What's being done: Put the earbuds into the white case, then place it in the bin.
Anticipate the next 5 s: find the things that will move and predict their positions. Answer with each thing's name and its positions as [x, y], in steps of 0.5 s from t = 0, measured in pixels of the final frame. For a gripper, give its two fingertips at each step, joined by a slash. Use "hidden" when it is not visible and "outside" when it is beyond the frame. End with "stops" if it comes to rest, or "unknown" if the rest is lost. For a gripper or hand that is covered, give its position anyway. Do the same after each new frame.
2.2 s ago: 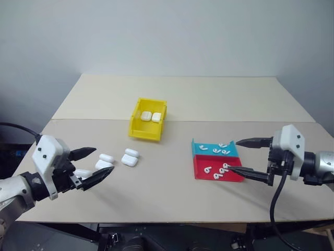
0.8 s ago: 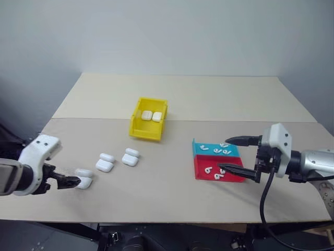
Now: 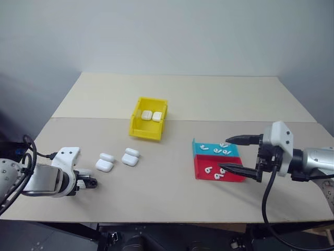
white earbud case: [82, 178] [85, 177] [86, 176] [110, 146] [138, 108] [168, 127] [175, 131] [183, 136] [187, 131] [187, 132] [189, 130]
white earbud: [209, 170] [209, 170] [209, 170] [209, 170] [209, 170] [209, 170] [209, 170] [209, 170] [209, 170] [209, 168] [210, 152]
left gripper: [87, 177]/[94, 184] [86, 175]/[93, 181] [83, 174]/[93, 180] [106, 144]/[118, 153] [135, 107]/[150, 119] [165, 123]/[177, 142] [172, 126]/[186, 146] [180, 131]/[194, 152] [184, 128]/[200, 146] [184, 129]/[200, 147] [186, 126]/[202, 146]
right gripper: [225, 140]/[218, 165] [225, 141]/[217, 165] [225, 142]/[217, 166] [223, 138]/[215, 162] [219, 133]/[212, 157] [207, 146]/[206, 168] [210, 156]/[208, 172] [210, 161]/[207, 171] [210, 165]/[209, 172] [210, 165]/[209, 171] [210, 149]/[209, 154]

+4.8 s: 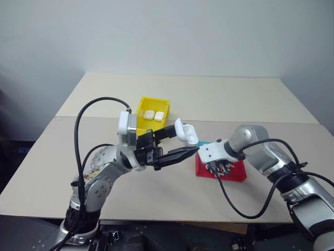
white earbud case: [187, 133] [193, 126] [199, 124] [200, 127] [201, 129] [201, 127] [197, 124] [193, 123] [189, 122] stops
white earbud: [209, 167] [211, 129] [210, 107] [202, 114] [202, 117] [202, 121] [199, 119] [195, 118] [190, 117] stops
left gripper: [184, 129]/[199, 148] [190, 122]/[205, 142] [195, 118]/[210, 140] [197, 122]/[211, 143] [198, 124]/[212, 144] [198, 123]/[211, 143] [194, 120]/[209, 139] [189, 119]/[205, 138] [185, 118]/[202, 136] stops
right gripper: [210, 165]/[209, 170] [211, 125]/[209, 129] [209, 101]/[206, 106] [202, 108]/[198, 114] [201, 112]/[197, 118] [205, 108]/[199, 121] [208, 110]/[203, 124] [206, 124]/[203, 134] [205, 138]/[202, 145] [205, 140]/[202, 146] [205, 141]/[203, 147]

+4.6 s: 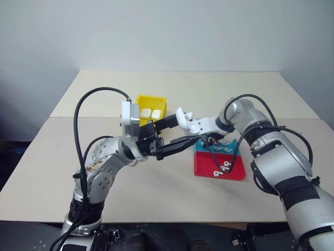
white earbud case: [188, 122] [187, 123] [186, 124] [187, 124] [192, 125] [199, 128] [201, 132] [200, 131] [199, 130] [200, 132] [204, 141]
white earbud: [189, 117] [188, 118] [188, 119] [188, 118] [194, 119] [202, 122] [203, 126] [202, 125] [201, 124] [202, 127] [206, 135]
white earbud: [205, 145] [205, 145] [205, 145] [204, 131] [209, 119] [217, 114] [201, 127] [206, 132] [204, 133] [205, 136] [209, 144]
left gripper: [184, 119]/[201, 137] [184, 120]/[200, 138] [183, 121]/[200, 138] [183, 120]/[200, 138] [188, 121]/[204, 140] [196, 123]/[211, 145] [199, 127]/[213, 148] [198, 126]/[211, 147] [196, 125]/[210, 145] [197, 127]/[210, 147] [202, 135]/[214, 155]
right gripper: [205, 141]/[203, 147] [205, 141]/[203, 147] [205, 142]/[203, 146] [204, 129]/[203, 134] [209, 115]/[207, 120] [220, 106]/[217, 113] [204, 120]/[200, 128] [208, 125]/[204, 135] [204, 126]/[202, 139] [206, 125]/[207, 140] [198, 118]/[197, 122]

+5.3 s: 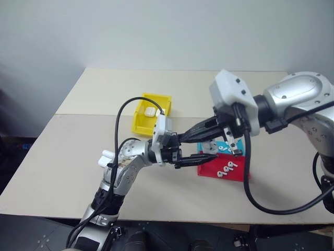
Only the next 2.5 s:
white earbud case: [207, 142] [202, 138] [139, 93] [149, 99] [155, 117] [153, 122]
left gripper: [205, 136]/[218, 156] [198, 130]/[210, 150] [132, 94]/[149, 93] [142, 99]/[158, 100] [140, 101]/[160, 101] [123, 116]/[142, 129]
right gripper: [180, 136]/[178, 140] [200, 124]/[199, 127] [205, 128]/[204, 130] [200, 132]/[199, 134] [198, 133]/[197, 135] [199, 136]/[198, 138]

